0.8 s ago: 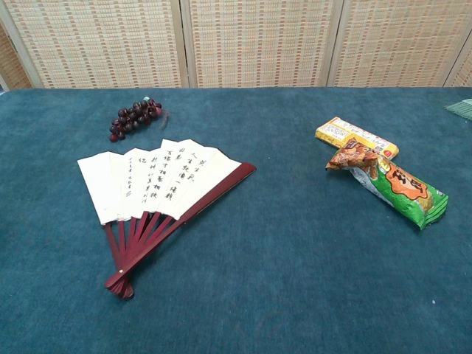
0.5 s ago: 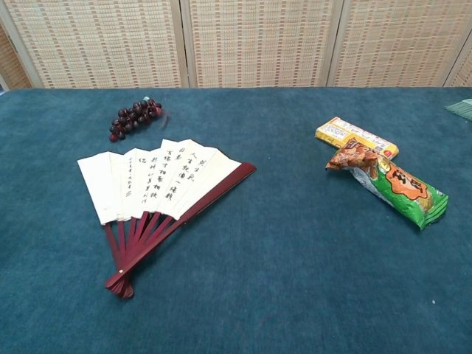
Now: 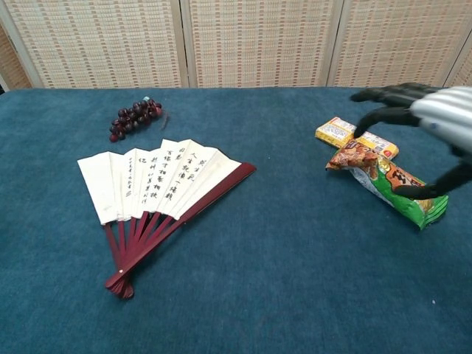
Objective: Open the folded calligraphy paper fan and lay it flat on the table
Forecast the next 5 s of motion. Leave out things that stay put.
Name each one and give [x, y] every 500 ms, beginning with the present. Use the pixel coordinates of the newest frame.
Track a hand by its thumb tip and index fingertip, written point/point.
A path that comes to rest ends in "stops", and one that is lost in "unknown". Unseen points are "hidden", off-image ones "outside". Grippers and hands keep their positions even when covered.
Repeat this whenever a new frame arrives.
calligraphy paper folding fan: [153, 198] [153, 198] [153, 198] [153, 197] [149, 192] [141, 165] [137, 108] [111, 79] [85, 65] [84, 73] [84, 76]
left robot hand: outside outside outside outside outside outside [10, 152]/[4, 133] [24, 151]/[24, 134] [43, 150]/[44, 136] [62, 149]/[45, 136] [57, 129]/[42, 125]
right robot hand: [395, 190]/[356, 136] [263, 212]/[235, 176] [231, 213]/[208, 184] [210, 208]/[197, 192] [197, 189]/[191, 182] [173, 137]/[170, 135] [176, 50]/[171, 40] outside outside [119, 7]/[117, 0] [118, 8]/[116, 1]

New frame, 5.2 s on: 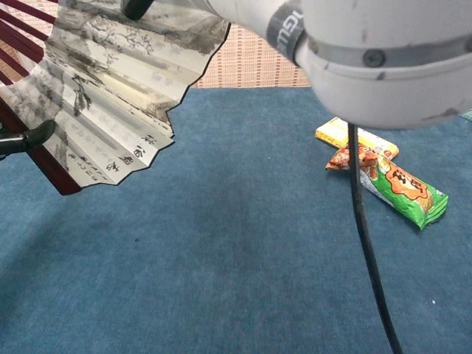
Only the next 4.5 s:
calligraphy paper folding fan: [92, 74] [85, 41] [129, 41] [159, 94] [153, 139] [170, 177] [181, 217] [171, 224] [167, 225] [167, 225]
left robot hand: [52, 123]/[38, 119] [25, 103]/[15, 94] [7, 94]/[1, 84] [5, 110]/[0, 99] [13, 162]/[13, 108] [31, 204]/[35, 144] [18, 219]/[43, 183] [12, 224]/[37, 181] [0, 220]/[26, 164] outside
right robot hand: [128, 4]/[125, 0] outside [228, 1]/[223, 0] [274, 60]/[265, 49] [285, 120]/[274, 117] [319, 171]/[288, 151] [375, 274]/[316, 181] [440, 256]/[374, 155] [471, 242]/[406, 139] outside

